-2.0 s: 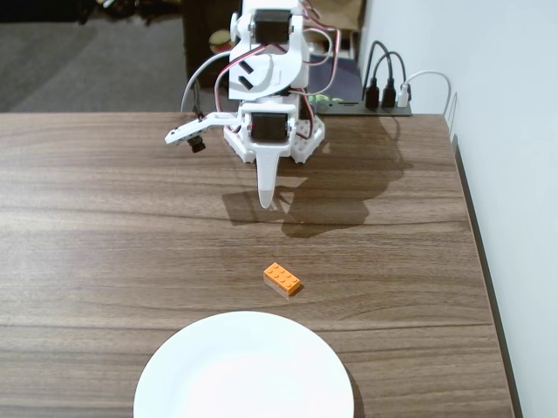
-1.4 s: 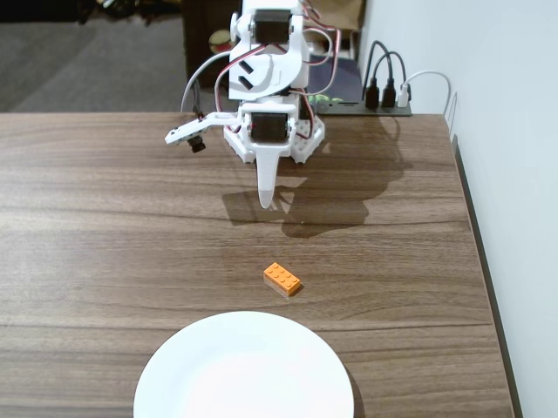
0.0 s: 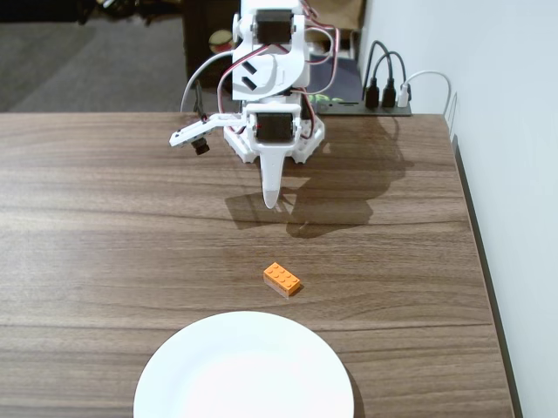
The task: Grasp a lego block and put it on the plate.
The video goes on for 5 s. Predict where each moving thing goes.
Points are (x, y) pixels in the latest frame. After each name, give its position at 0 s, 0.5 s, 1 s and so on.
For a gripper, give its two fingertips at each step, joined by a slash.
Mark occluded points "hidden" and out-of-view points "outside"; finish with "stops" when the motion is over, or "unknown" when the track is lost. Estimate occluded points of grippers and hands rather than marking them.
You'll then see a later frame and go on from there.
gripper: (270, 207)/(270, 207) (266, 207)/(266, 207) (266, 219)/(265, 219) (267, 237)/(267, 238) (275, 249)/(275, 249) (284, 261)/(280, 263) (279, 267)/(251, 278) (284, 278)/(256, 289) (293, 274)/(268, 288) (292, 274)/(272, 286) (291, 275)/(282, 280)

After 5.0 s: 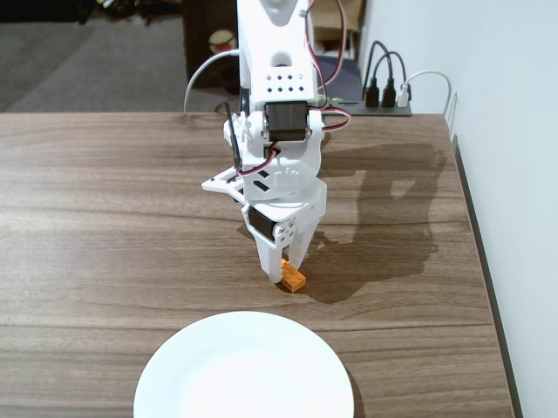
orange lego block: (289, 275) (276, 257) (256, 260) (232, 276) (208, 293) (242, 340) (250, 347) (250, 351) (249, 355) (246, 370) (246, 370)
gripper: (291, 275)/(282, 280) (279, 260)/(270, 265) (254, 242)/(249, 248) (216, 259)/(211, 263) (205, 295)/(200, 297) (240, 345)/(237, 348) (249, 350)/(245, 356) (250, 353)/(245, 359) (250, 354)/(245, 360) (251, 344)/(233, 370) (255, 267)/(255, 267)

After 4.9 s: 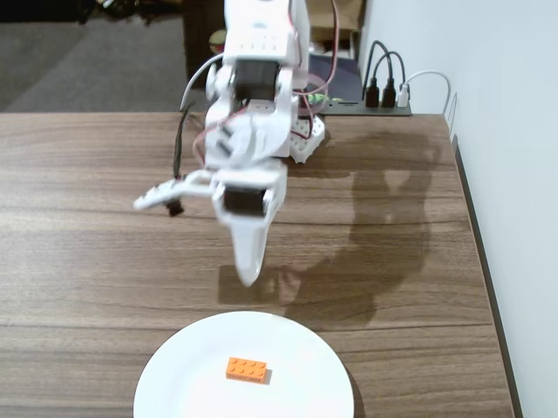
gripper: (251, 283)/(250, 285) (265, 240)/(265, 240) (265, 225)/(265, 225) (270, 216)/(270, 216) (270, 208)/(270, 208) stops

